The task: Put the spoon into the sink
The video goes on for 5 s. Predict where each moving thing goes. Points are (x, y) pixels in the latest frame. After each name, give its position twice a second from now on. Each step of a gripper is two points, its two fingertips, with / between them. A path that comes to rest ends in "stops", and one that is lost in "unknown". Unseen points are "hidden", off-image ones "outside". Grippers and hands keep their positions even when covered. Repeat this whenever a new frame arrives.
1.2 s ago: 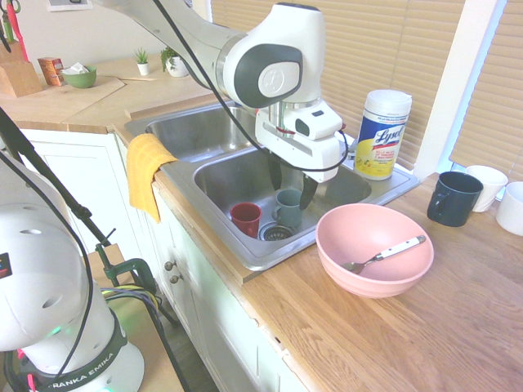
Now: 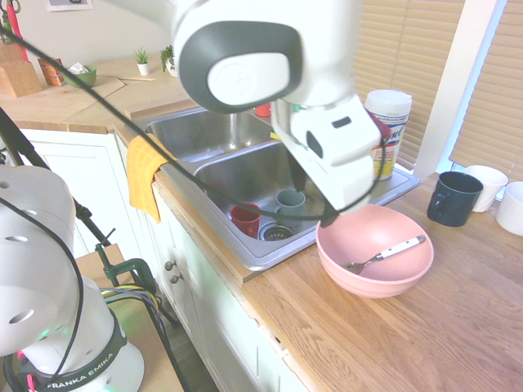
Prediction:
white-handled spoon: (385, 254) (385, 254) (385, 254) (385, 254) (385, 254) (380, 253) (386, 257) (351, 217) (310, 170) (289, 159) (291, 188)
gripper: (326, 218)/(302, 186) (378, 246)/(356, 211) (399, 260)/(380, 225) (405, 266)/(386, 230) (401, 260)/(389, 239) (398, 255)/(393, 245) (401, 258)/(400, 256) (415, 235)/(415, 234) (360, 154)/(360, 154) (289, 136)/(289, 136) (311, 175)/(311, 174)

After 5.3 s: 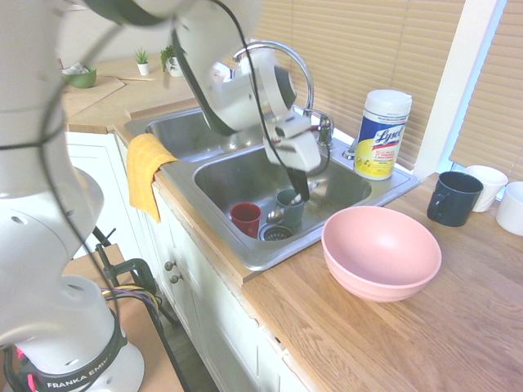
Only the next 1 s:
white-handled spoon: (293, 203) (293, 214) (293, 223)
gripper: (306, 197)/(306, 197) (310, 208)/(309, 208) (306, 216)/(305, 216)

